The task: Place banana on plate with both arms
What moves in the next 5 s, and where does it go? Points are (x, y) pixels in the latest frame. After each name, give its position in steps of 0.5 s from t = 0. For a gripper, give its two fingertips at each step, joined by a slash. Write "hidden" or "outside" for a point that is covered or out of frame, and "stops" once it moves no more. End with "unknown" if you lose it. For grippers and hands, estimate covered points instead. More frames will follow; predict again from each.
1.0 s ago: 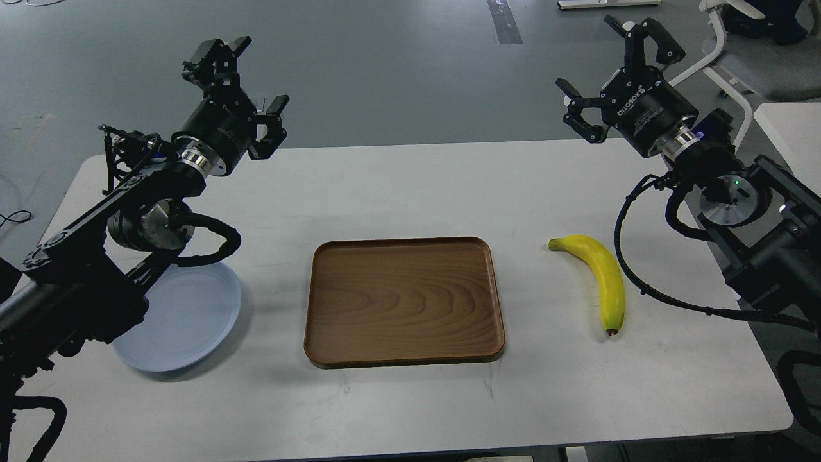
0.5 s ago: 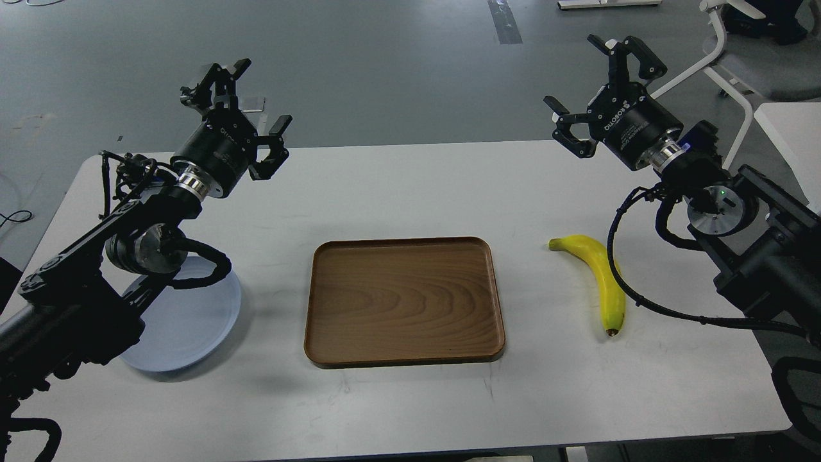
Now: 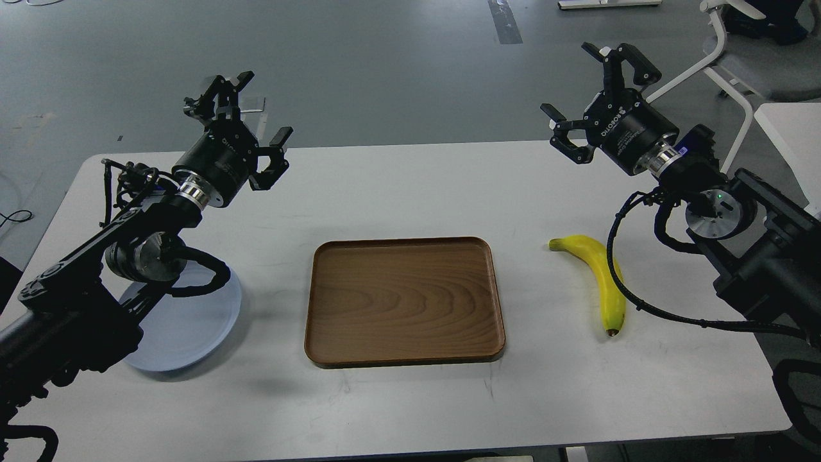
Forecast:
light blue plate: (177, 313) (177, 313) (177, 313) (177, 313) (177, 313) (177, 313) (177, 313) (176, 314) (168, 317) (175, 299) (259, 234)
robot's left gripper: (247, 78)/(284, 128) (238, 93)/(273, 141) (227, 89)/(264, 138) (209, 77)/(247, 126) (209, 130)/(169, 133) (124, 254)/(77, 247) (131, 304)/(85, 302) (128, 310)/(97, 311) (113, 315)/(113, 315) (111, 292)/(111, 292) (200, 202)/(200, 202)
robot's right gripper: (588, 48)/(548, 103) (577, 57)/(540, 112) (578, 59)/(541, 114) (569, 70)/(534, 125) (574, 74)/(539, 128) (573, 77)/(539, 131) (572, 82)/(539, 136) (572, 90)/(540, 143) (573, 98)/(541, 151) (574, 100)/(543, 152) (580, 98)/(548, 150)

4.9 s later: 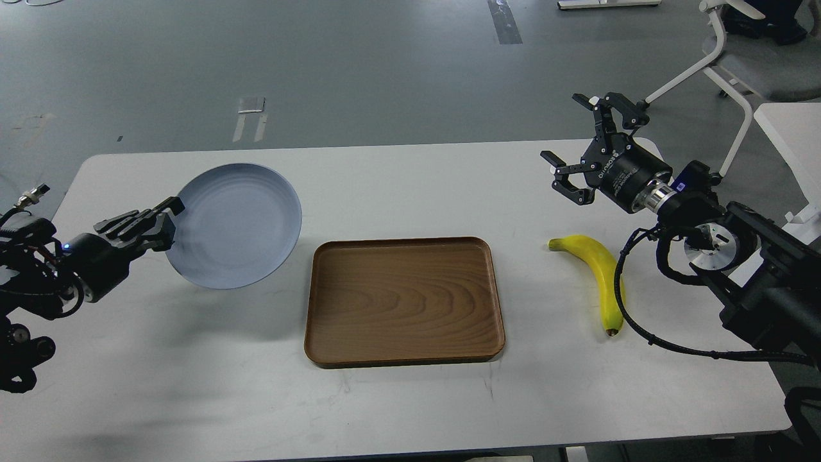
light blue plate: (233, 226) (382, 275) (389, 282) (395, 290) (400, 295) stops
yellow banana: (599, 275) (599, 275) (599, 275) (599, 275) (599, 275) (599, 275) (599, 275) (535, 240) (443, 248) (397, 268) (403, 272)
robot's left gripper: (176, 207)/(176, 207) (335, 231)/(335, 231) (369, 252)/(369, 252) (380, 261)/(355, 245) (332, 77)/(305, 100) (249, 27)/(254, 80) (239, 46)/(243, 97) (245, 66)/(248, 115) stops
robot's right gripper: (578, 99)/(547, 151) (595, 91)/(562, 143) (605, 88)/(571, 141) (608, 85)/(574, 137) (598, 129)/(608, 170) (591, 260)/(629, 249) (596, 281)/(599, 281) (537, 238)/(537, 238) (441, 235)/(441, 235) (389, 274)/(402, 257) (389, 285)/(416, 253)

